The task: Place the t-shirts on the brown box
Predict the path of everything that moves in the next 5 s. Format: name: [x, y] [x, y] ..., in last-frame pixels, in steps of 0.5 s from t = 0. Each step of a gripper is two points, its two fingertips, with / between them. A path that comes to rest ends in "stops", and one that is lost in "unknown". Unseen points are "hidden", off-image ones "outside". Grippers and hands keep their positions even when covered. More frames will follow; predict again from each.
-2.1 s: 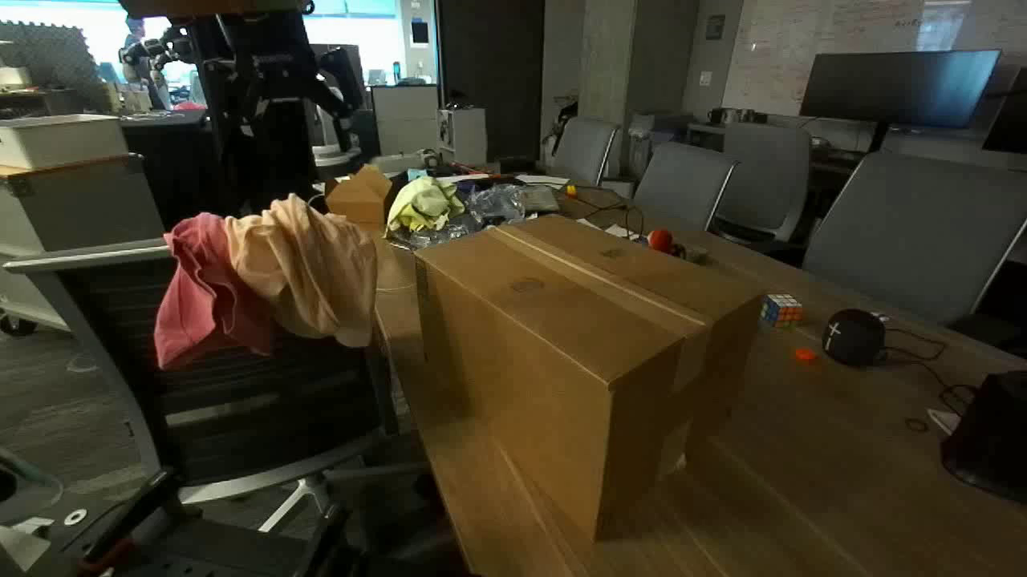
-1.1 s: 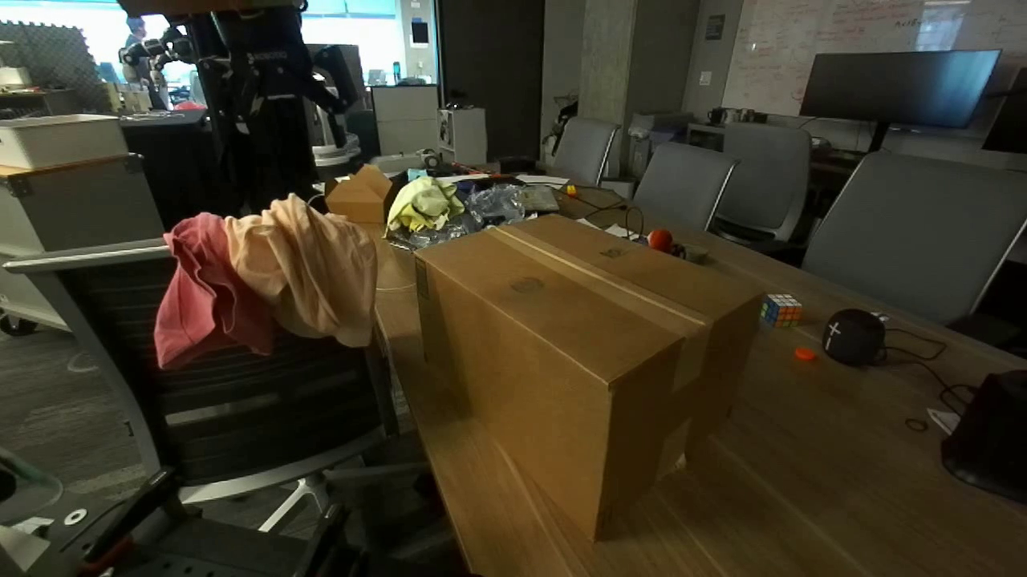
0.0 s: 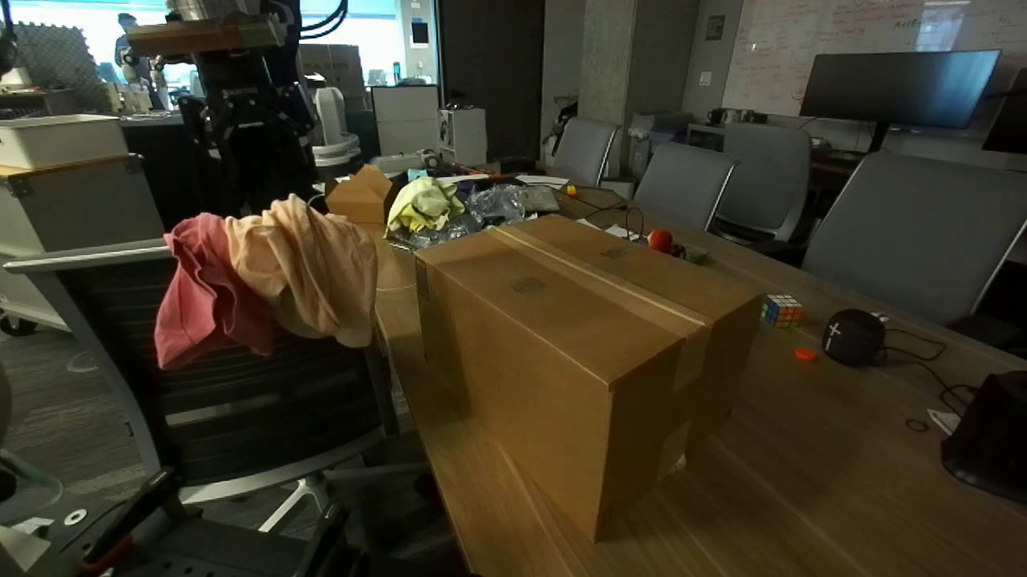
peach t-shirt: [306, 269] [306, 269] [306, 269] [308, 270] [310, 270] [313, 265] [322, 237] [332, 210] [344, 184] [376, 172] [431, 177]
gripper: [303, 164]/[238, 174] [305, 181]/[243, 190] [310, 200]/[249, 207] [314, 209]/[255, 216] [316, 216]/[270, 222] [305, 217]/[291, 219] [309, 211]/[301, 213] [324, 167]/[315, 169] [340, 122]/[330, 124] [378, 105]/[369, 107] [441, 109]/[433, 111]

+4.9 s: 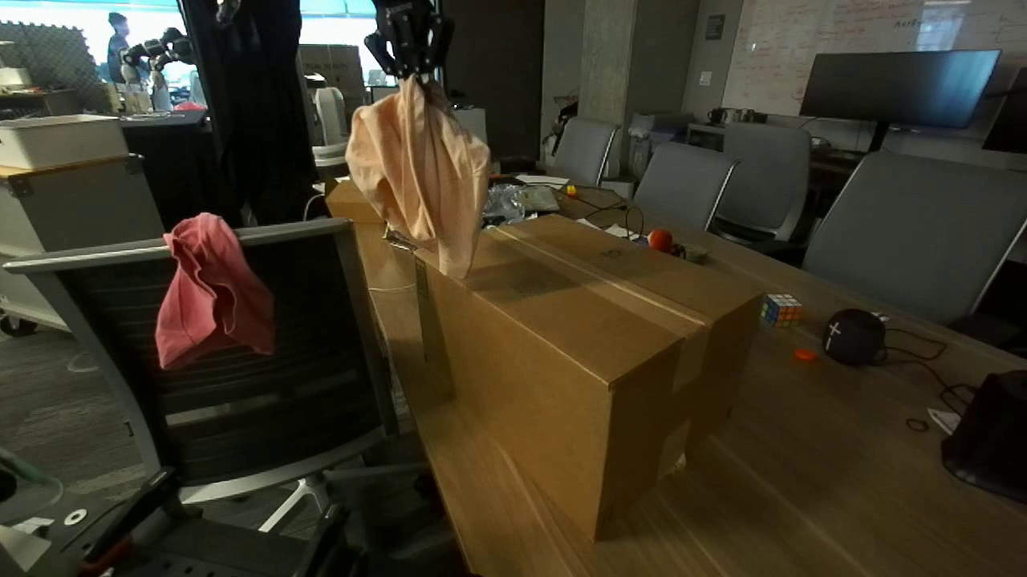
peach t-shirt: [420, 173] [458, 188] [496, 204] [525, 197] [545, 180] [541, 264] stops
gripper: [427, 106]/[418, 108] [477, 120]/[470, 120] [505, 138]/[498, 138] [528, 133]/[523, 131] [542, 106]/[539, 103] [531, 149]/[520, 137] [471, 163]/[445, 153] [387, 164]/[348, 160] [316, 182]/[265, 184] [287, 204]/[231, 206] [272, 215]/[213, 217]

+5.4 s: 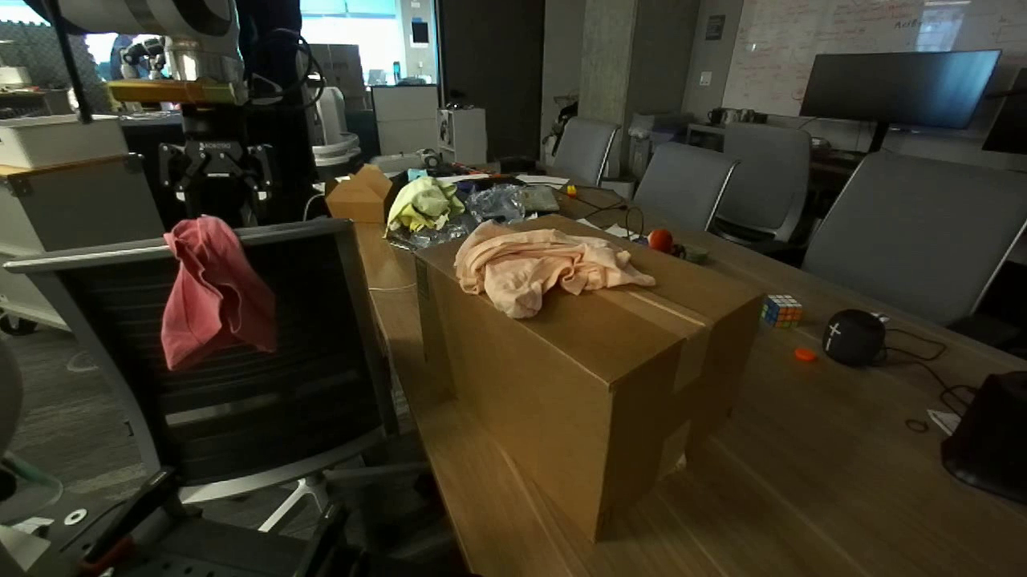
pink t-shirt: [217, 295] [217, 295] [215, 295] [212, 295] [225, 288] [281, 261] [336, 234] [390, 208] [432, 184] [458, 171] [477, 165]
gripper: [260, 216]/[199, 218] [251, 216]/[190, 217] [250, 229]/[189, 229] [239, 233]/[206, 233] [234, 229]/[229, 229] [294, 204]/[290, 204] [345, 174]/[342, 175] [394, 155]/[391, 155] [446, 125]/[443, 125] [483, 113]/[481, 112] [506, 102]/[505, 101]

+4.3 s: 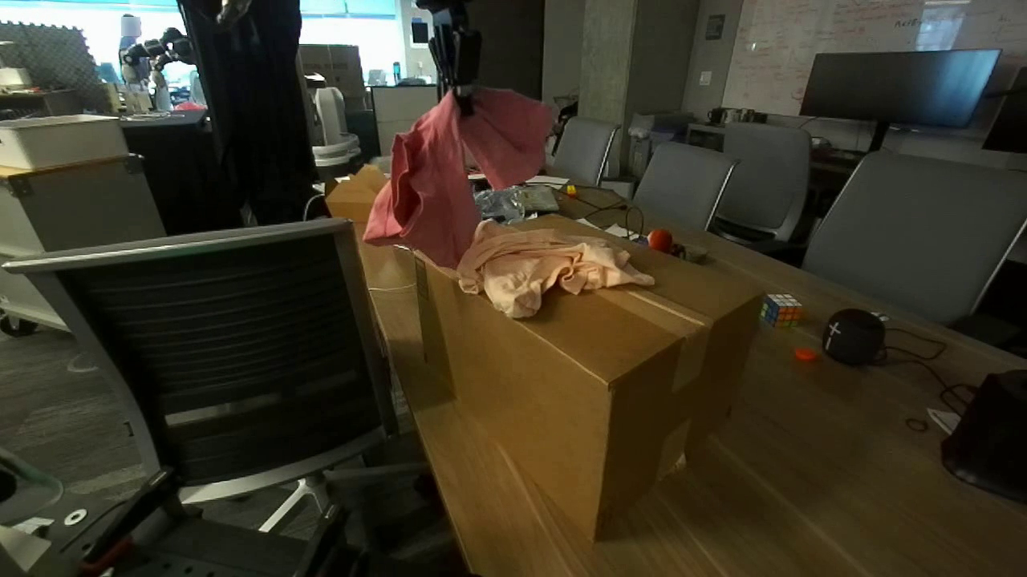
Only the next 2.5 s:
pink t-shirt: [449, 173] [468, 168] [487, 163] [480, 197] [468, 237] [459, 269]
gripper: [467, 117]/[464, 117] [497, 108]/[496, 107] [509, 99]/[508, 97] [493, 125]/[482, 112] [437, 151]/[406, 134] [361, 167]/[310, 158]

